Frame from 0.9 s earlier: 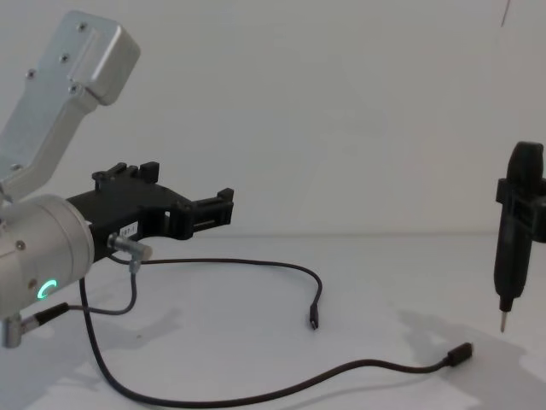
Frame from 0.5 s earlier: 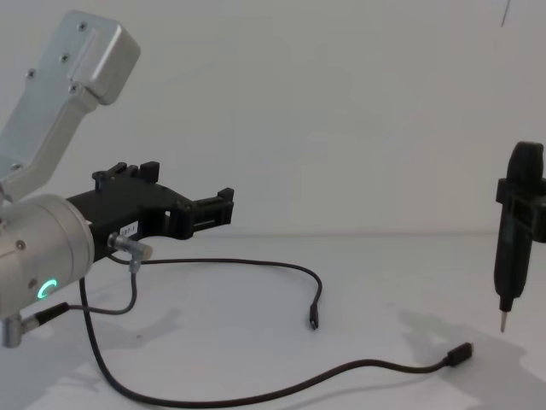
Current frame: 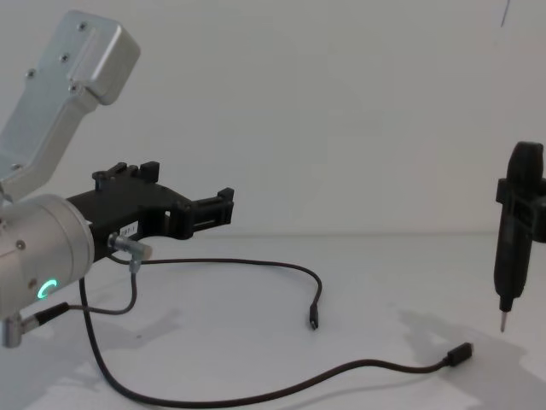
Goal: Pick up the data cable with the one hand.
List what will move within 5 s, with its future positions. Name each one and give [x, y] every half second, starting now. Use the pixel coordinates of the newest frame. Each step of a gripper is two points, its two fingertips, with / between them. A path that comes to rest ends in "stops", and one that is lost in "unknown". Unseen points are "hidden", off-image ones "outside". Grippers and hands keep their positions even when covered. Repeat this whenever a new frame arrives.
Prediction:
left gripper: [228, 206]/[152, 173] [228, 206]/[152, 173] [240, 218]/[171, 178] [257, 261]/[201, 208] [294, 293]/[242, 240] [330, 319]/[280, 267] [355, 336]/[306, 289] [367, 351]/[324, 311] [378, 366]/[342, 333] [376, 367]/[355, 347] [368, 360]/[363, 354]

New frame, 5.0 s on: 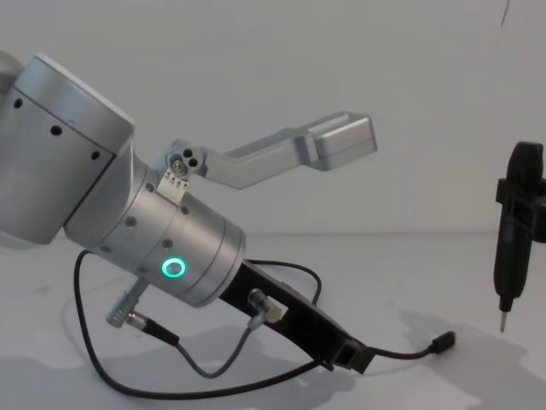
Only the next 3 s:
black data cable: [232, 330] [230, 322] [226, 313] [224, 310] stops
black voltage tester pen: [517, 228] [517, 194] [518, 146] [516, 136] [508, 147] [499, 161] [492, 167]
left gripper: [368, 360]/[363, 354] [361, 339]/[356, 332] [345, 311]/[341, 304] [340, 301]/[336, 294] [337, 296]/[333, 288] stops
right gripper: [503, 191]/[514, 188] [506, 155]/[516, 154] [513, 104]/[523, 106] [513, 93]/[522, 96] [505, 104]/[514, 107] [495, 120]/[505, 122] [488, 126]/[498, 129]

